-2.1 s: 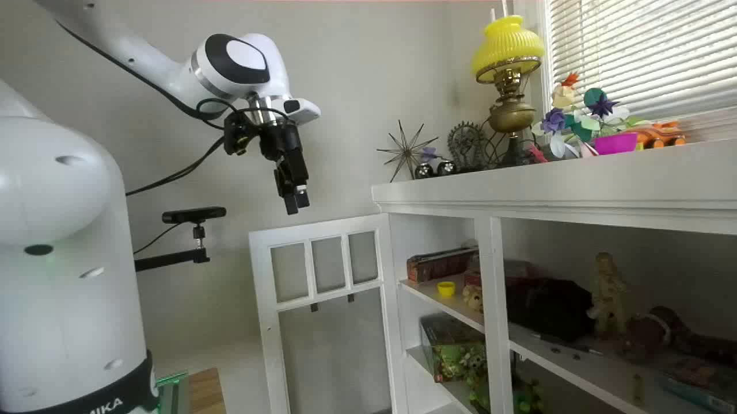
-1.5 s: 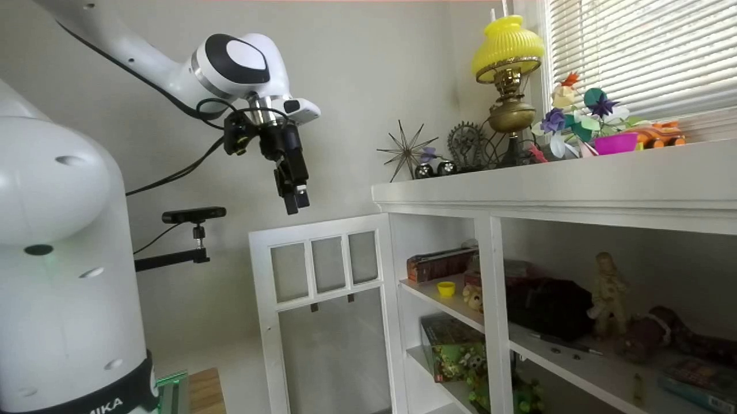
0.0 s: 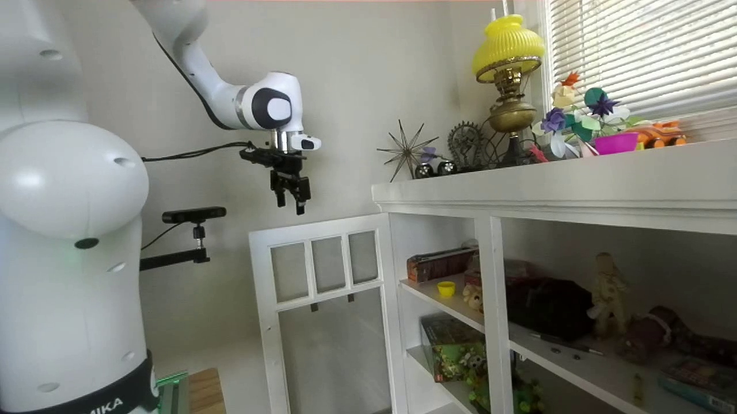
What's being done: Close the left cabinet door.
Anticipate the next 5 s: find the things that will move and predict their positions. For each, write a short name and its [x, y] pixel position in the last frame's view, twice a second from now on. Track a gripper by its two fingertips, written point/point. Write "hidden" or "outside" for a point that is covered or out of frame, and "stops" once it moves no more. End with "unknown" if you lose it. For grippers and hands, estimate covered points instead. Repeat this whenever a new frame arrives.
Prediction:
gripper: [301, 214]/[283, 207] [282, 216]/[266, 209] [279, 220]/[266, 215] [275, 223]/[264, 218] [275, 229]/[265, 224] [274, 235]/[264, 231] [278, 233]/[266, 232] [282, 232]/[270, 232] [289, 231]/[278, 233] [293, 230]/[283, 232] [299, 228]/[292, 232]

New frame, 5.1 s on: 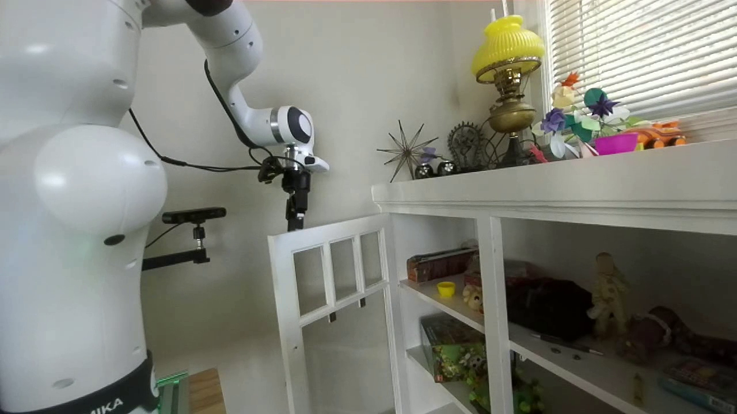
white glass-paned cabinet door: [340, 323] [348, 323] [356, 323] [363, 323] [371, 323] stops
gripper: [300, 228]/[293, 233] [306, 235]/[302, 241] [310, 239]/[309, 246] [320, 231]/[321, 239] [327, 227]/[331, 235] [336, 239]/[341, 243] [325, 235]/[328, 238] [293, 215]/[292, 216] [303, 227]/[298, 224] [316, 245]/[309, 240] [331, 249]/[323, 244]

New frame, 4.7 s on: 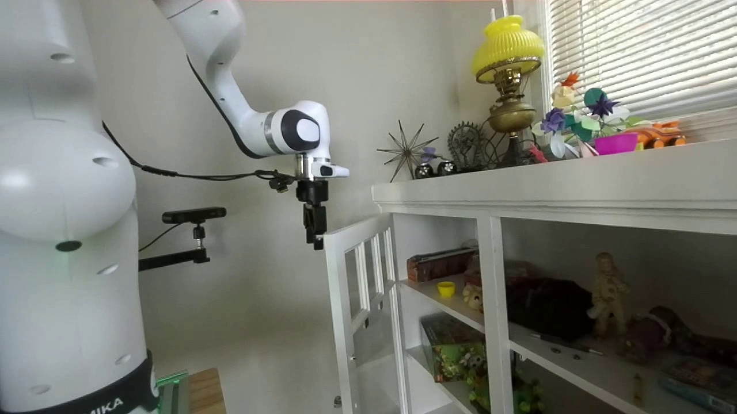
white glass-paned cabinet door: [366, 323] [373, 323] [376, 323] [376, 323] [372, 323] [372, 323] [375, 323] [382, 322] [389, 322] [402, 322] [415, 321]
gripper: [319, 248]/[312, 243] [337, 248]/[328, 244] [350, 248]/[342, 244] [349, 246]/[342, 242] [323, 230]/[319, 228] [324, 233]/[318, 230] [332, 251]/[325, 246] [349, 254]/[340, 251] [364, 252]/[355, 249] [388, 247]/[377, 245] [412, 245]/[397, 246]

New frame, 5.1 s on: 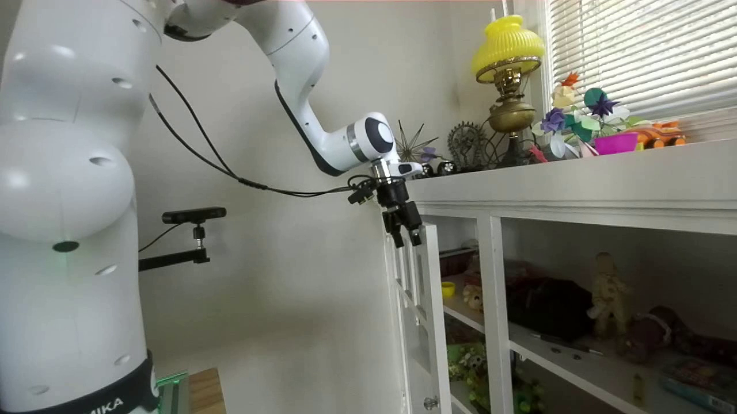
white glass-paned cabinet door: [418, 321] [426, 321] [430, 321] [433, 320] [436, 320] stops
gripper: [417, 244]/[402, 246] [432, 241]/[417, 245] [434, 239]/[428, 240] [439, 235]/[439, 235] [446, 230]/[446, 230] [453, 227]/[453, 227] [451, 236]/[451, 237] [463, 235]/[463, 235] [468, 232]/[467, 232] [444, 237]/[444, 237] [382, 249]/[382, 249]

